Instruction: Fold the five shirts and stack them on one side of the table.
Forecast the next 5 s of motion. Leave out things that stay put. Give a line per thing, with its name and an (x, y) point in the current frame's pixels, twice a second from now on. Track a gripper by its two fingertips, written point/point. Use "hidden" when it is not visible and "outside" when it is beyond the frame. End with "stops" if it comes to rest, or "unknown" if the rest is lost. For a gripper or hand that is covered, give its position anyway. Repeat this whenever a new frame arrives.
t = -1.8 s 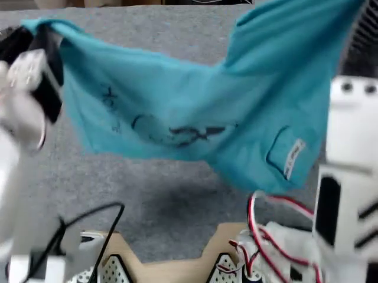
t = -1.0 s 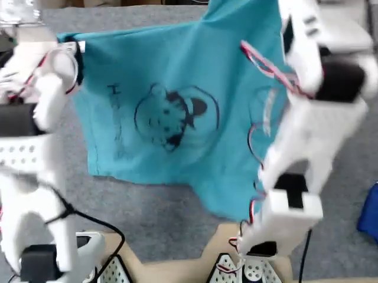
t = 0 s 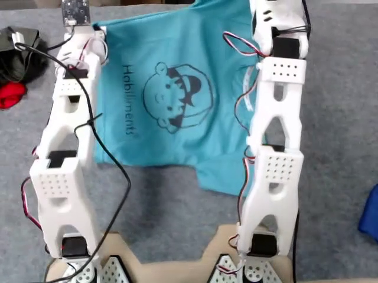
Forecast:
teal printed T-shirt: (183, 91) (180, 85) (180, 104) (181, 114) (182, 121) (181, 125) (181, 127) stops
left gripper: (92, 28)/(96, 27) (84, 14)/(89, 11) (90, 57)/(94, 57) (94, 86)/(99, 86) (93, 102)/(97, 102) (88, 112)/(92, 112) (90, 132)/(94, 132) (91, 140)/(95, 140) (91, 144)/(95, 144) stops
right gripper: outside outside (250, 38)/(255, 38) (251, 52)/(255, 52) (252, 79)/(256, 79) (253, 112)/(257, 112) (255, 144)/(259, 144) (256, 159)/(261, 159) (257, 167)/(262, 167) (257, 169)/(263, 169) (251, 168)/(263, 166)

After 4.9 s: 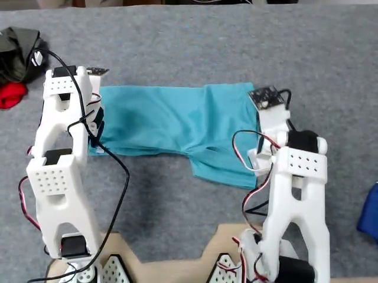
right gripper: (255, 169)/(267, 168) (232, 163)/(248, 158) (214, 158)/(233, 151) (217, 159)/(235, 152) (221, 160)/(237, 153) (218, 163)/(234, 157) (218, 169)/(233, 164) (222, 175)/(232, 170) (223, 179)/(231, 171) (223, 183)/(230, 173) (223, 183)/(229, 173)

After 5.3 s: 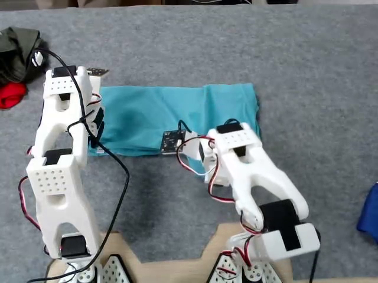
teal printed T-shirt: (181, 128) (181, 128) (179, 124) (177, 120) (177, 120) (179, 123) (180, 124) (180, 124) (180, 124) (179, 123) (177, 120)
right gripper: (223, 180)/(227, 171) (224, 170)/(226, 166) (223, 144)/(225, 139) (221, 117)/(224, 113) (222, 111)/(225, 103) (223, 118)/(227, 103) (224, 134)/(229, 114) (226, 162)/(230, 142) (227, 182)/(231, 165) (228, 159)/(231, 150) (229, 131)/(232, 126)

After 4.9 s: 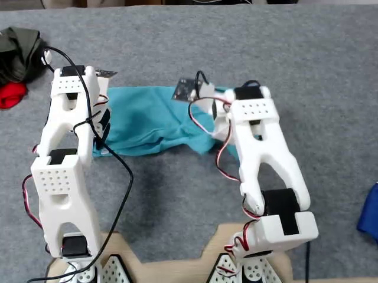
left gripper: (95, 149)/(99, 149) (95, 149)/(99, 149) (96, 150)/(100, 151) (97, 150)/(100, 151) (97, 151)/(101, 152) (97, 151)/(101, 152) (97, 151)/(101, 152) (97, 150)/(102, 152) (95, 146)/(105, 150) (87, 134)/(107, 136) (78, 121)/(108, 121)
right gripper: (230, 134)/(232, 130) (227, 117)/(229, 112) (221, 107)/(224, 101) (221, 108)/(224, 98) (228, 133)/(232, 118) (221, 147)/(227, 133) (208, 113)/(214, 103) (206, 99)/(213, 91) (231, 80)/(241, 71) (248, 100)/(259, 91) (266, 120)/(277, 112)

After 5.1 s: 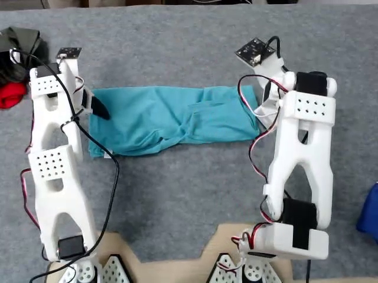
teal printed T-shirt: (172, 117) (171, 117) (170, 116) (169, 115) (192, 116) (200, 116) (206, 116) stops
left gripper: (77, 119)/(109, 118) (89, 110)/(112, 109) (102, 101)/(116, 100) (115, 92)/(120, 91) (171, 100)/(176, 101) (203, 108)/(209, 109) (230, 116)/(237, 117) (180, 81)/(196, 81) (185, 96)/(194, 96) (207, 115)/(213, 115) (229, 131)/(234, 131)
right gripper: (269, 124)/(281, 116) (273, 124)/(284, 119) (278, 125)/(288, 122) (282, 125)/(291, 124) (310, 123)/(318, 124) (317, 123)/(325, 125) (319, 124)/(327, 126) (317, 124)/(325, 126) (316, 124)/(324, 126) (323, 125)/(331, 127) (331, 126)/(339, 127)

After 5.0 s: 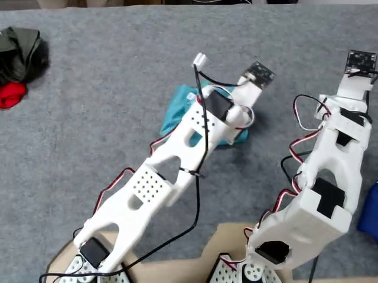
teal printed T-shirt: (207, 116) (207, 116) (210, 117) (212, 119) (213, 122) (213, 123) (208, 121) (205, 119) stops
left gripper: (229, 131)/(234, 131) (197, 111)/(215, 112) (208, 121)/(231, 125) (215, 137)/(236, 145) (217, 130)/(239, 137) (204, 105)/(220, 107) (179, 99)/(186, 99) (170, 95)/(177, 95) (152, 93)/(162, 93) (124, 100)/(136, 100) (100, 121)/(109, 122)
right gripper: (331, 126)/(339, 127) (330, 125)/(338, 127) (330, 125)/(338, 127) (330, 125)/(338, 127) (330, 125)/(338, 127) (328, 124)/(336, 126) (326, 123)/(334, 125) (314, 120)/(322, 121) (267, 109)/(275, 107) (223, 104)/(231, 101) (210, 115)/(217, 112)

